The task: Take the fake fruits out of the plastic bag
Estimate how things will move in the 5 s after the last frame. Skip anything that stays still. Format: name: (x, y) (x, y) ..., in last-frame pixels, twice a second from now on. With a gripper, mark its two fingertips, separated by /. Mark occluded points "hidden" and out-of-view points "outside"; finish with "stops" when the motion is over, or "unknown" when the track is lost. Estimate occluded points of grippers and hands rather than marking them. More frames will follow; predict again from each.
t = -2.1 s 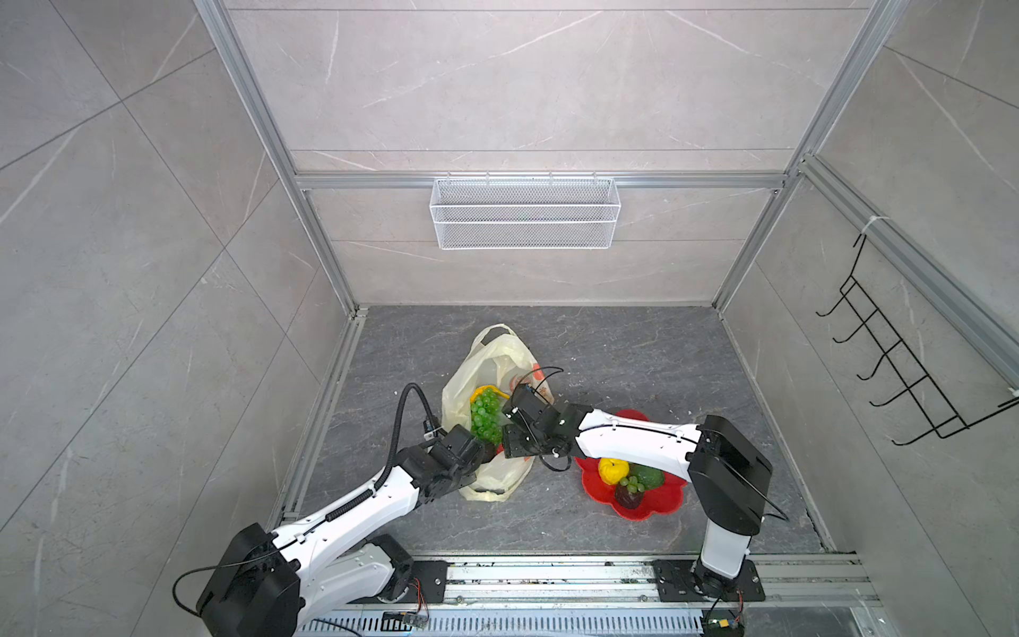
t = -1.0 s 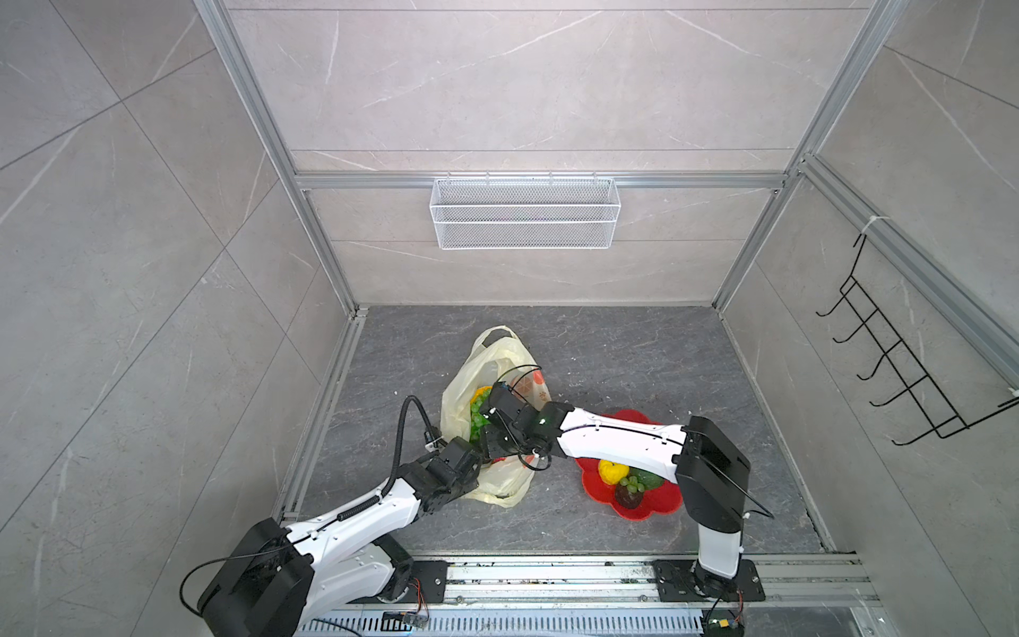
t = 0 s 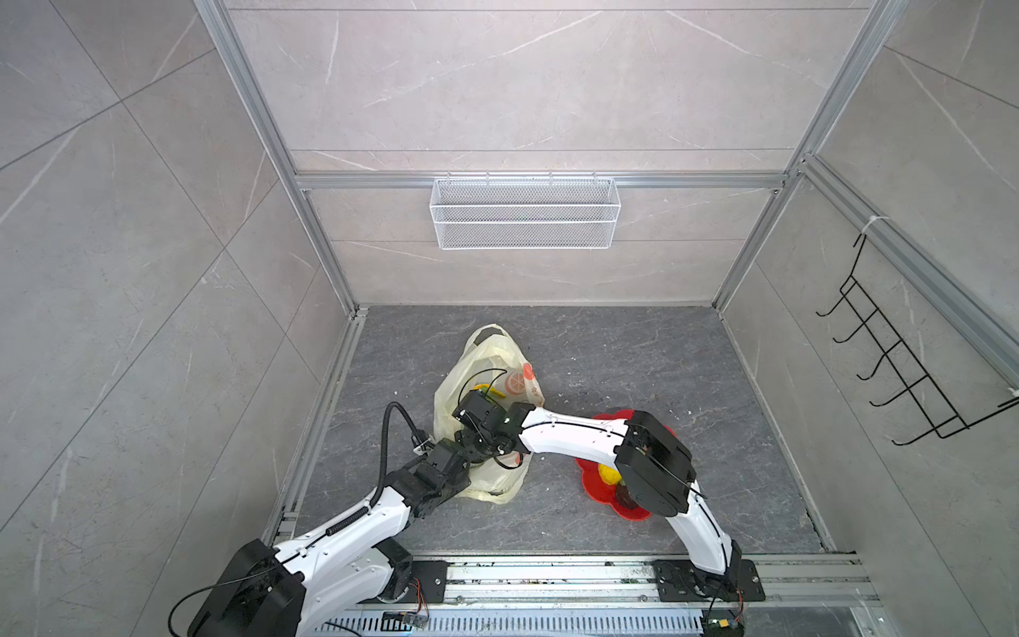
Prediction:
dark avocado: hidden hidden hidden hidden hidden (521, 423) (587, 433) (653, 444) (654, 446) stops
small red apple: hidden hidden hidden hidden (494, 448) (497, 435) (499, 431) stops
left gripper: (468, 468)/(463, 463) (468, 468)/(463, 463) (468, 468)/(463, 463) (467, 467)/(463, 462) (465, 459)/(460, 454) (467, 439)/(462, 434) stops
right gripper: (466, 457)/(457, 438) (468, 457)/(459, 438) (469, 457)/(460, 438) (468, 458)/(460, 439) (476, 447)/(468, 427) (520, 437)/(515, 413) (587, 447)/(581, 423) (654, 457)/(646, 433) (656, 459)/(648, 435) (658, 460)/(645, 440) (627, 439)/(613, 421)

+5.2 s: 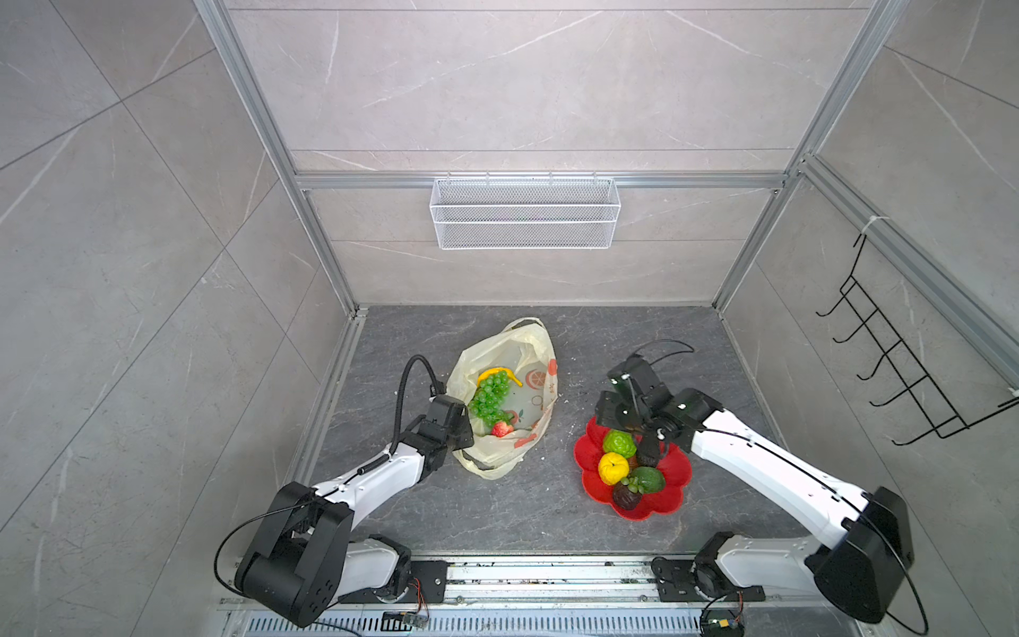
small red apple: (502, 427) (503, 425) (505, 425) (505, 426) (505, 427) (505, 427) (505, 428) (506, 427) (510, 419) (542, 411) (618, 432)
right gripper: (615, 430)/(600, 414) (524, 416)/(517, 397) (514, 426)/(504, 409) (515, 429)/(502, 414) (516, 430)/(503, 416) (516, 431)/(503, 417) (516, 432)/(503, 419) (516, 430)/(503, 418) (520, 421)/(507, 408) (551, 412)/(538, 400) (624, 436)/(610, 424)

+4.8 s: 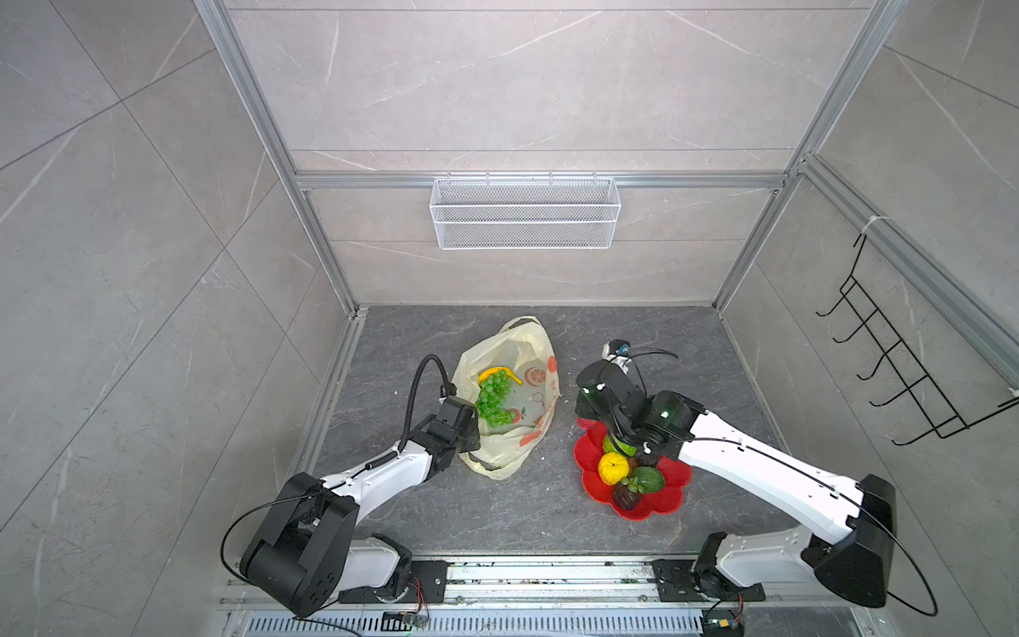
small red apple: (588, 417) (647, 451) (641, 462) stops
right gripper: (594, 420)/(580, 409) (654, 455)/(639, 441) (648, 467)/(634, 454) (642, 471)/(627, 456) (641, 467)/(624, 452) (640, 460)/(622, 443) (617, 444)/(599, 428) (558, 415)/(544, 405) (517, 399)/(504, 390) (505, 397)/(493, 387) (505, 399)/(494, 387)

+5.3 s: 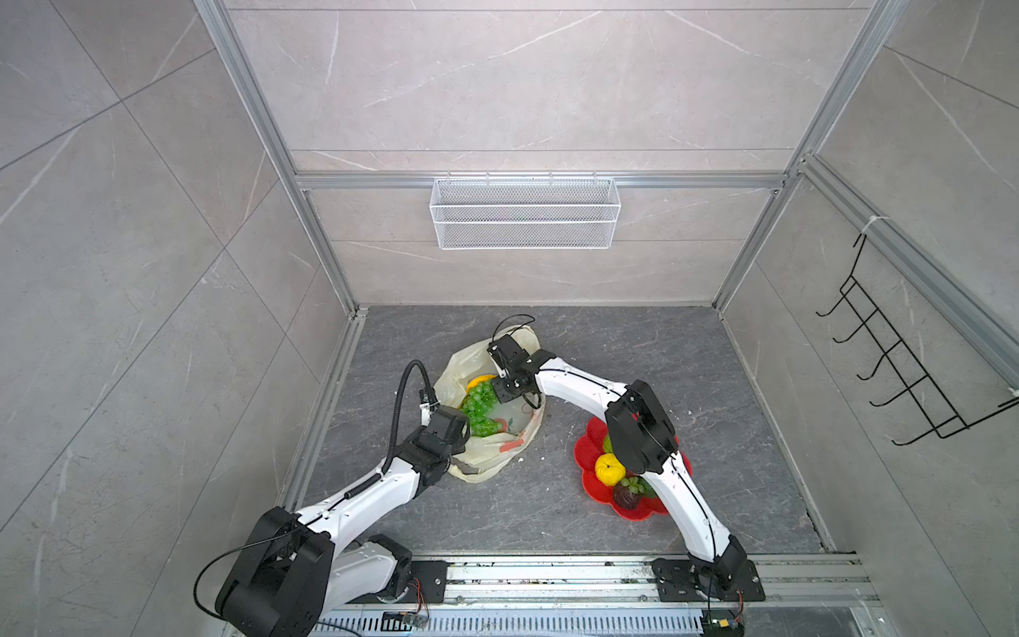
yellow banana: (486, 382) (489, 379) (492, 376) (502, 378) (520, 378) (560, 387) (628, 412) (653, 424) stops
right gripper: (505, 400)/(495, 387) (513, 393)/(505, 380) (521, 387)/(514, 373) (533, 386)/(526, 372) (550, 384)/(543, 369) (582, 393)/(578, 379) (630, 421)/(634, 406) (649, 433)/(656, 419) stops

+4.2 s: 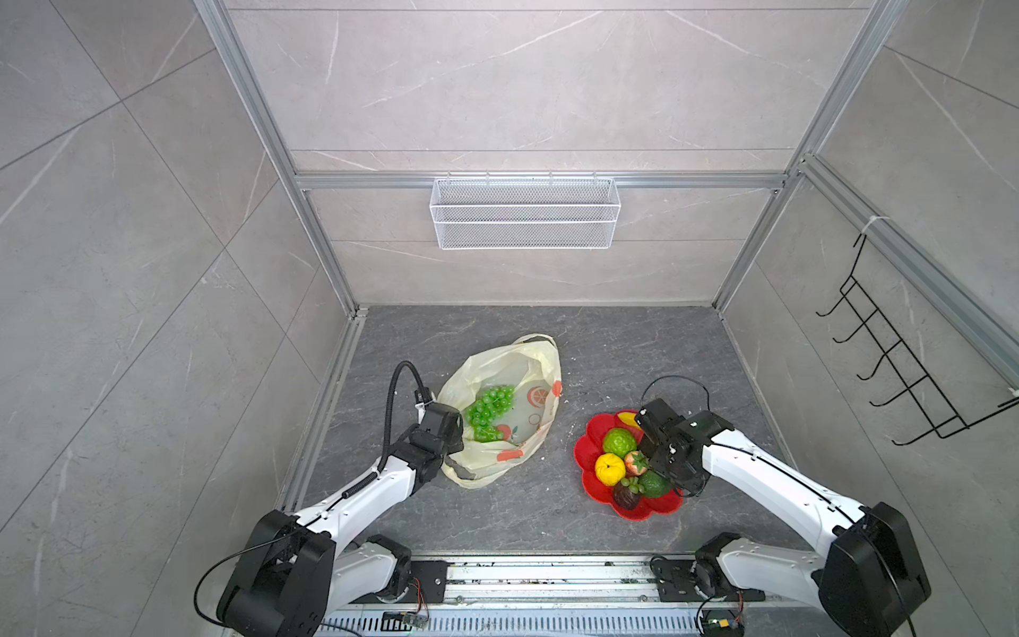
left gripper: (460, 440)/(455, 435) (460, 440)/(455, 435) (460, 440)/(455, 435) (460, 440)/(455, 435) (461, 440)/(456, 435) (466, 443)/(461, 438) (478, 440)/(473, 435) (482, 406)/(477, 403) (474, 408)/(468, 406) (467, 426)/(462, 422) (466, 428)/(461, 424)
right gripper: (648, 440)/(658, 427) (648, 440)/(658, 427) (648, 440)/(658, 427) (650, 440)/(659, 427) (651, 441)/(667, 427) (636, 434)/(649, 421) (539, 414)/(536, 392) (513, 441)/(509, 417) (512, 446)/(507, 420) (498, 427)/(488, 406) (494, 422)/(475, 411)

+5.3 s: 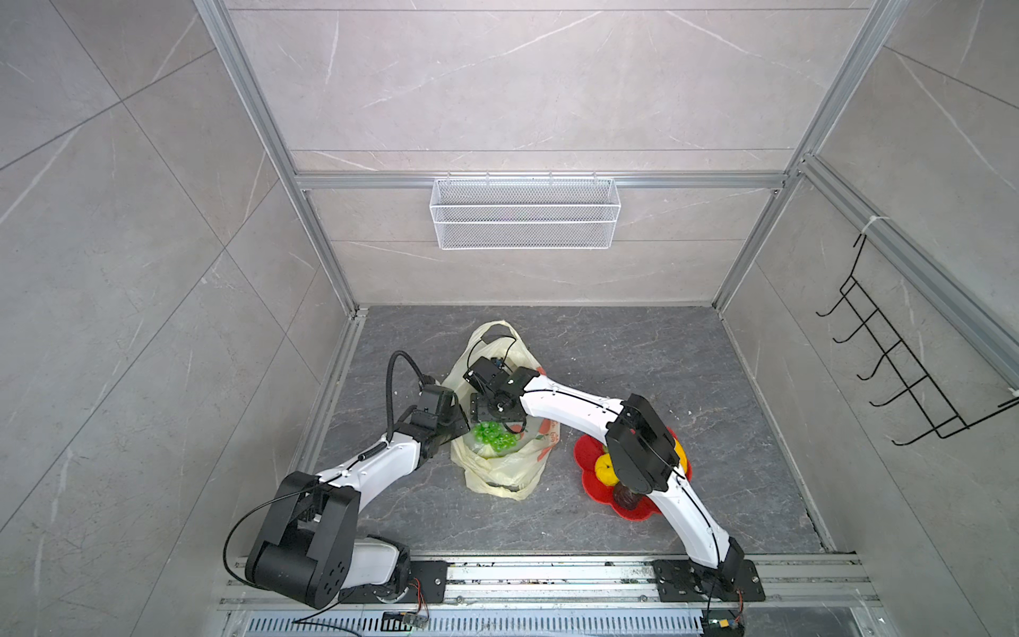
green grape bunch: (494, 428) (494, 428) (496, 433) (504, 427) (520, 411) (548, 405) (582, 435) (591, 449) stops
right gripper: (494, 424)/(474, 416) (489, 424)/(474, 417) (490, 424)/(479, 418) (499, 414)/(491, 408) (517, 396)/(511, 388) (547, 389)/(542, 381) (582, 419)/(577, 411) (591, 434)/(586, 426) (592, 439)/(586, 430) (596, 442)/(585, 431) (601, 443)/(582, 430)

